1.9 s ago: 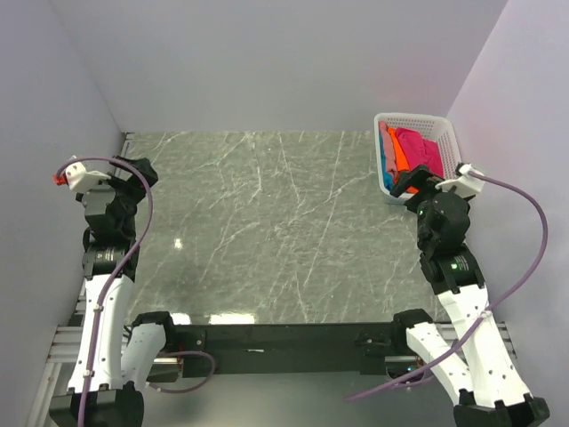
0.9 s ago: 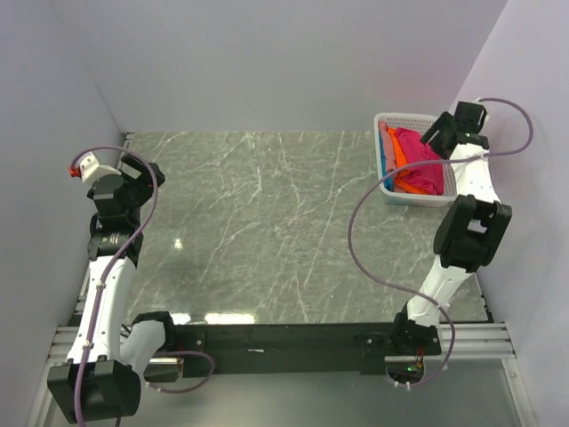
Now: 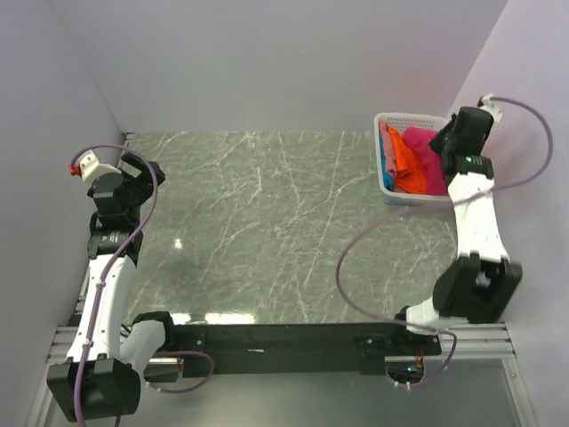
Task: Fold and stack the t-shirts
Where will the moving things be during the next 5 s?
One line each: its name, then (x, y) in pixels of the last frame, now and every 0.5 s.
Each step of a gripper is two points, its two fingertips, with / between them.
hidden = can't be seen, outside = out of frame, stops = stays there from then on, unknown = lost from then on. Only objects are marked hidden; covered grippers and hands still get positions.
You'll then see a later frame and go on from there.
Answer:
crimson t-shirt: (429, 161) (371, 92) (263, 163) (321, 203) (322, 203) (317, 201) (308, 198) (299, 181) (288, 177) (281, 178) (279, 181)
robot's left gripper: (132, 185)/(155, 163) (136, 180)/(158, 160) (136, 187)/(156, 164) (169, 190)/(189, 170) (245, 204)/(269, 195) (267, 208)/(284, 204) (270, 200)/(270, 200) (199, 138)/(199, 138) (136, 143)/(136, 143) (152, 154)/(176, 136) (150, 212)/(172, 191)
robot's right gripper: (437, 138)/(437, 138) (387, 22)/(387, 22) (289, 111)/(289, 111) (348, 181)/(364, 184) (328, 221)/(347, 221) (323, 234)/(336, 235) (343, 223)/(343, 223) (402, 160)/(402, 160) (419, 141)/(419, 141) (343, 107)/(355, 110) (318, 182)/(344, 183)

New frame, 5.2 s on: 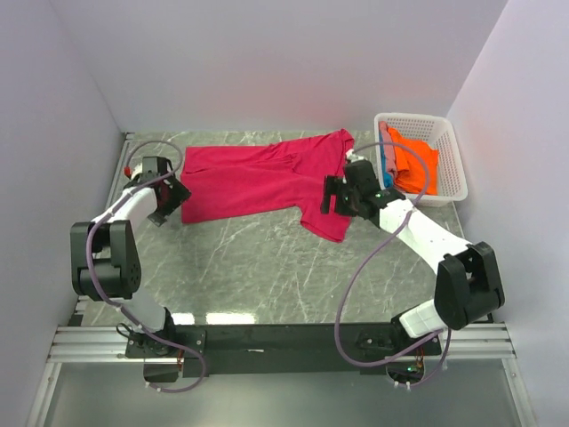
crimson t-shirt: (279, 181) (279, 181) (279, 181) (279, 181) (279, 181) (279, 180) (279, 179) (271, 176) (280, 174) (276, 198) (266, 210)
robot's left gripper: (166, 219)/(185, 200) (189, 222)/(194, 217) (191, 218)/(191, 218) (181, 214)/(181, 214) (180, 213)/(180, 213) (179, 213)/(179, 213) (178, 210)/(178, 210) (181, 186)/(181, 186) (116, 117)/(116, 117) (25, 113)/(25, 113) (105, 71)/(105, 71)
robot's right gripper: (322, 207)/(347, 209) (327, 216)/(351, 220) (324, 223)/(349, 226) (318, 239)/(342, 240) (325, 234)/(345, 236) (329, 239)/(343, 241) (338, 234)/(338, 234) (357, 188)/(357, 188) (443, 116)/(443, 116) outside (454, 63)/(454, 63)

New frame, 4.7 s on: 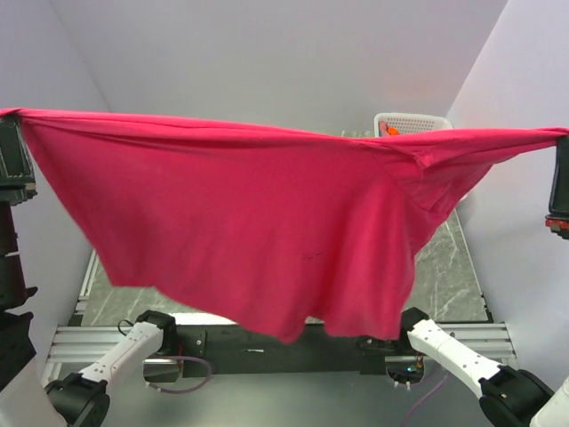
crimson t-shirt: (270, 210) (264, 211) (266, 211) (266, 215) (263, 221) (260, 226) (257, 220) (253, 191) (255, 156) (258, 141) (277, 99)
robot's left gripper: (11, 107)/(11, 107) (150, 103)/(150, 103) (188, 147)/(188, 147) (189, 154)/(189, 154) (179, 158)/(179, 158) (168, 174)/(168, 174) (169, 179)/(169, 179) (119, 115)/(119, 115) (39, 65)/(39, 65) (140, 44)/(140, 44) (127, 26)/(127, 26)
robot's right gripper: (562, 122)/(562, 122) (389, 68)/(389, 68) (331, 134)/(331, 134) (334, 146)/(334, 146) (327, 168)/(327, 168) (334, 185)/(334, 185) (334, 209)/(334, 209) (383, 144)/(383, 144) (502, 106)/(502, 106) (402, 46)/(402, 46) (427, 38)/(427, 38)

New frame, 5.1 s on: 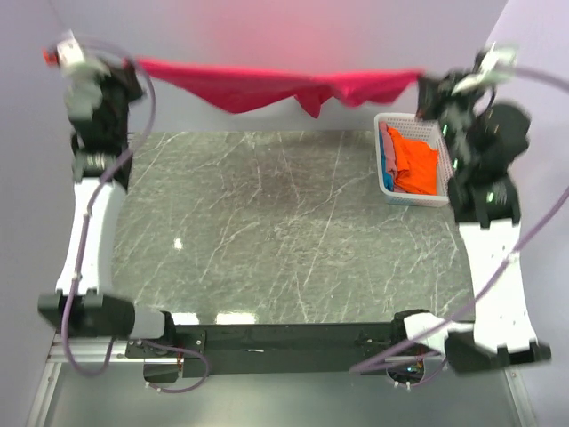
crimson t-shirt: (283, 87) (270, 175) (268, 198) (270, 207) (269, 209) (268, 204) (267, 199) (265, 196) stops
robot's left gripper: (131, 66)/(131, 66) (168, 211)/(168, 211) (176, 250)/(176, 250) (165, 262)/(165, 262) (169, 263)/(169, 263) (171, 238)/(171, 238) (167, 228)/(167, 228) (170, 221)/(170, 221) (155, 222)/(168, 196) (168, 226)/(185, 201) (171, 232)/(188, 209)
robot's right gripper: (417, 75)/(417, 75) (346, 228)/(346, 228) (345, 252)/(345, 252) (351, 278)/(351, 278) (353, 279)/(353, 279) (355, 234)/(355, 234) (350, 206)/(350, 206) (345, 186)/(345, 186) (325, 178)/(348, 181) (299, 206)/(320, 209) (297, 204)/(317, 208)

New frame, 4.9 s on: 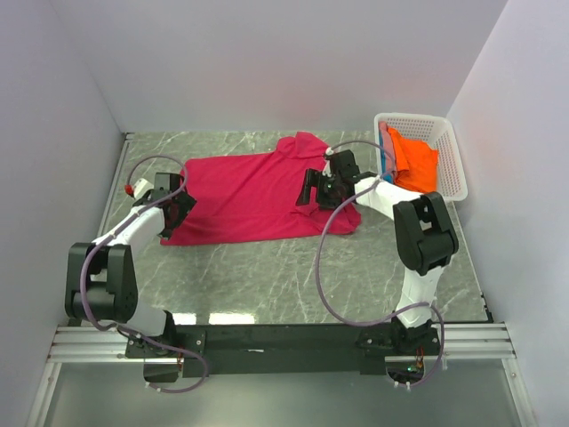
robot's right gripper: (297, 204)/(318, 208) (300, 204)/(321, 209) (291, 199)/(311, 204) (278, 169)/(298, 174) (305, 185)/(322, 189) (292, 186)/(307, 188) (301, 191)/(301, 191) (292, 189)/(292, 189) (278, 180)/(285, 180) (297, 178)/(308, 178) (315, 182)/(323, 183)

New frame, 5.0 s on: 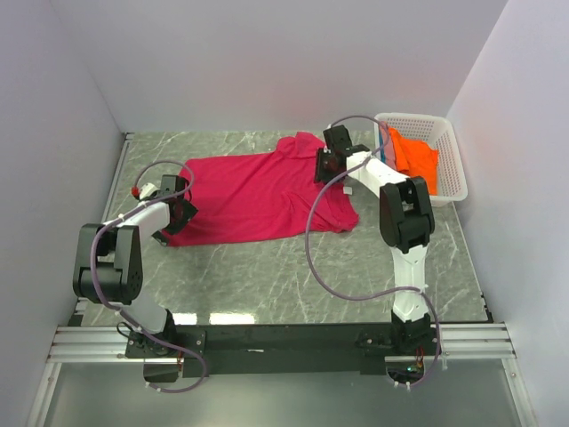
crimson t-shirt: (263, 194) (263, 194) (263, 193) (263, 192) (262, 191) (262, 191) (264, 193) (264, 208) (265, 229) stops
robot's left gripper: (168, 239)/(187, 218) (166, 239)/(186, 218) (166, 239)/(185, 218) (165, 240)/(184, 219) (163, 237)/(183, 215) (168, 218)/(188, 196) (165, 230)/(183, 209) (162, 258)/(179, 234) (152, 236)/(167, 209) (164, 201)/(179, 182) (180, 200)/(189, 192)
robot's right gripper: (315, 182)/(323, 183) (317, 188)/(317, 188) (321, 180)/(321, 180) (326, 162)/(326, 162) (319, 173)/(339, 173) (288, 216)/(310, 214) (318, 218)/(339, 222) (319, 246)/(340, 252) (315, 207)/(339, 213) (297, 146)/(319, 148) (310, 147)/(332, 147)

